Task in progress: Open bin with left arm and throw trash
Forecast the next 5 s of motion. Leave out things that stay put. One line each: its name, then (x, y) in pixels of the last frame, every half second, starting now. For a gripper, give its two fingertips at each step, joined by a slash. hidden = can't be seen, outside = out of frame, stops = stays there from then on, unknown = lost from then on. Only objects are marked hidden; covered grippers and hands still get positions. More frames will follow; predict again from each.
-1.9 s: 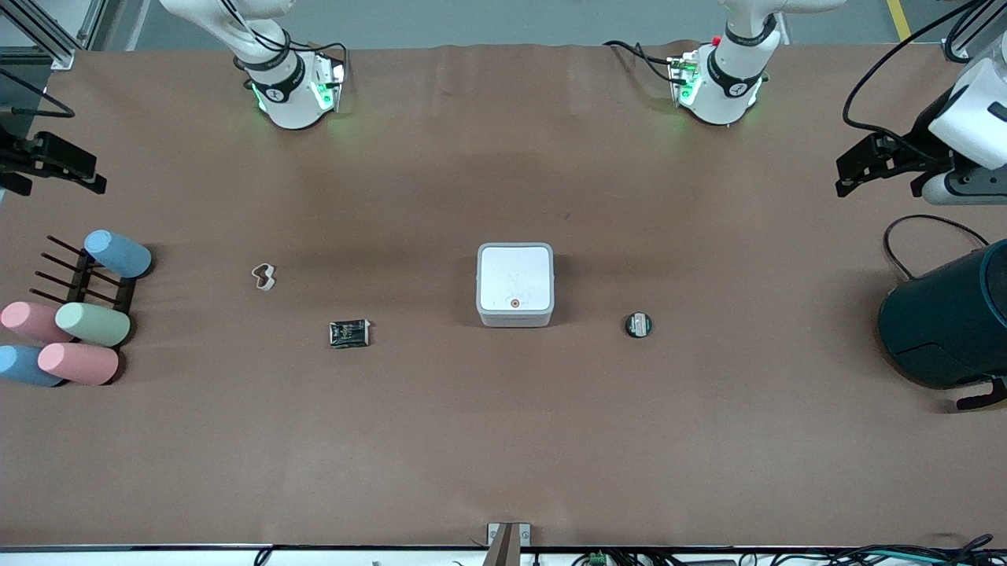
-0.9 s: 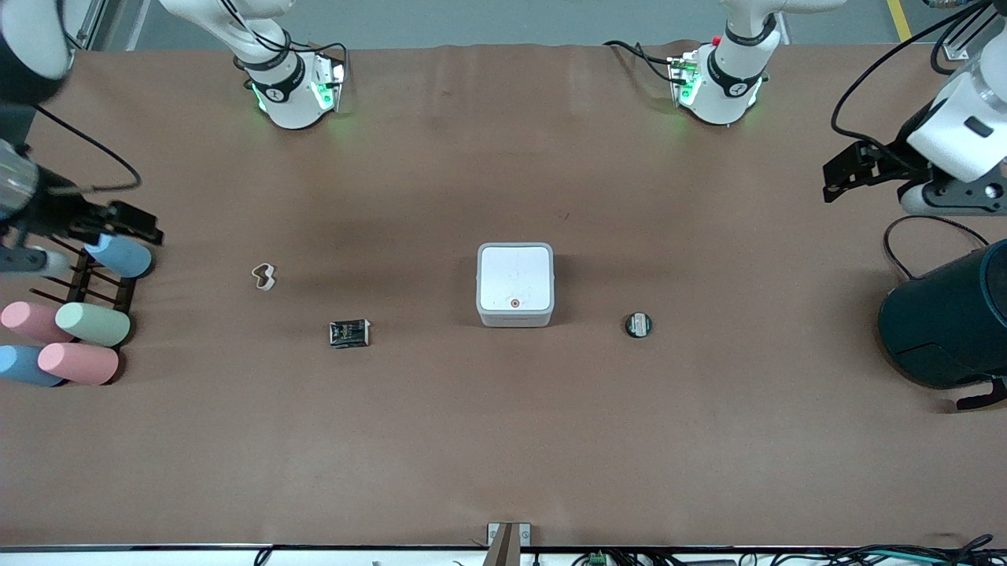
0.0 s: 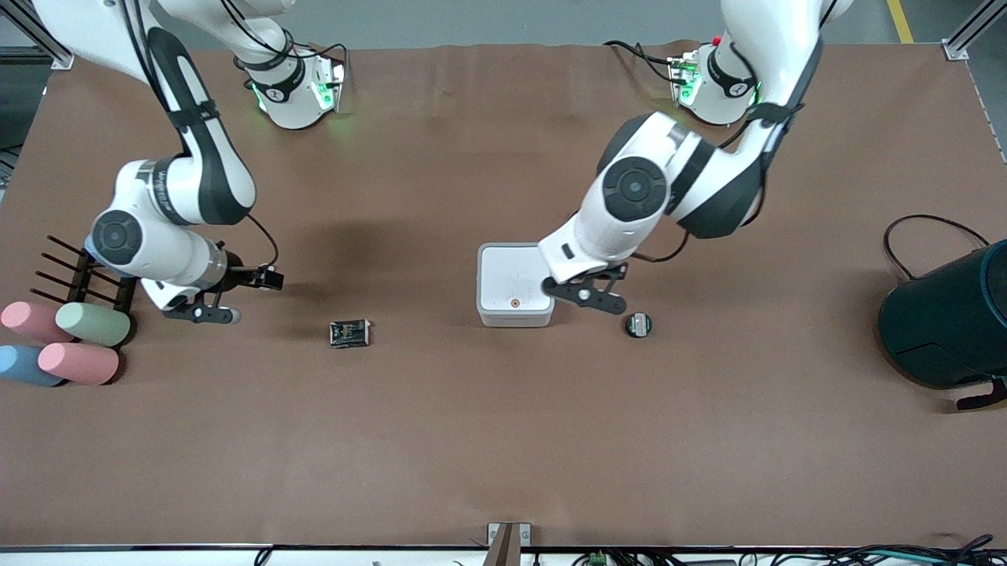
small white curled scrap: (264, 277) (264, 277) (264, 277) (268, 277) (307, 284) (356, 285) (418, 280) (479, 274) (504, 272) (499, 271) (494, 271)
robot's left gripper: (577, 273)/(578, 274) (526, 290)/(527, 290) (520, 305)/(520, 305) (534, 307)/(535, 307) (627, 318)/(629, 318) (626, 326)/(658, 337) (616, 318)/(654, 331) (626, 320)/(654, 330) (616, 324)/(640, 333) (569, 302)/(595, 308) (532, 280)/(557, 285)
robot's right gripper: (236, 282)/(277, 285) (237, 279)/(276, 278) (247, 283)/(283, 282) (260, 282)/(269, 282) (277, 288)/(279, 289) (378, 297)/(380, 299) (466, 305)/(468, 307) (495, 281)/(498, 284) (485, 269)/(495, 278) (460, 255)/(490, 284) (384, 282)/(411, 317)

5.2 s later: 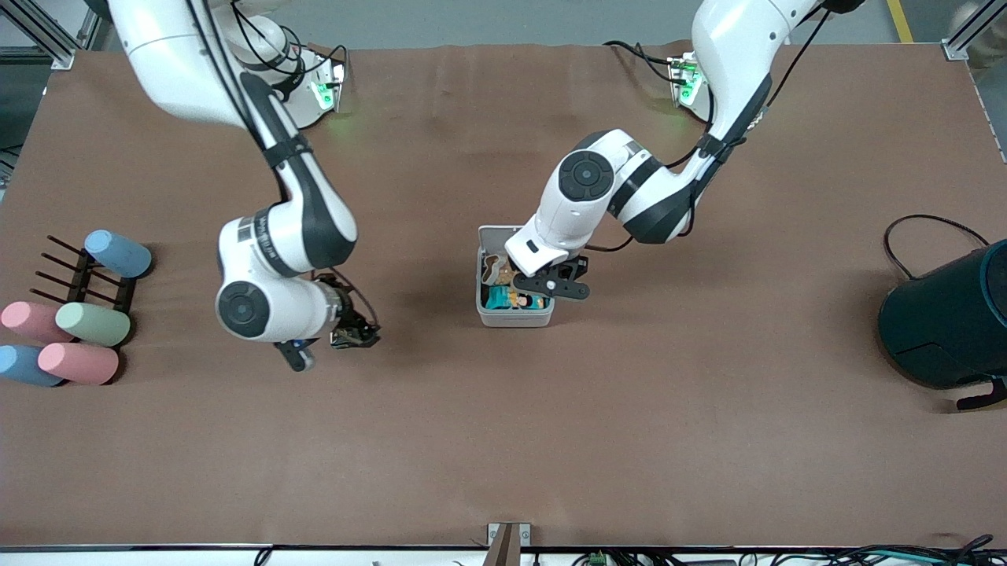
black rectangular packet: (349, 333) (350, 334) (350, 334) (352, 335) (369, 334) (465, 294) (507, 273) (516, 273) stops
robot's left gripper: (526, 276)/(551, 280) (530, 288)/(555, 293) (524, 289)/(563, 296) (564, 313)/(612, 316) (681, 292)/(738, 287) (785, 216)/(852, 214) (832, 201)/(900, 200) (837, 201)/(904, 200) (836, 203)/(903, 202) (837, 215)/(906, 214) (844, 220)/(913, 219)
robot's right gripper: (352, 292)/(378, 327) (338, 308)/(355, 346) (338, 315)/(354, 351) (346, 328)/(353, 346) (361, 329)/(367, 342) (457, 291)/(467, 302) (501, 261)/(513, 270) (496, 254)/(521, 273) (455, 270)/(487, 300) (230, 247)/(273, 277) (30, 158)/(94, 160)

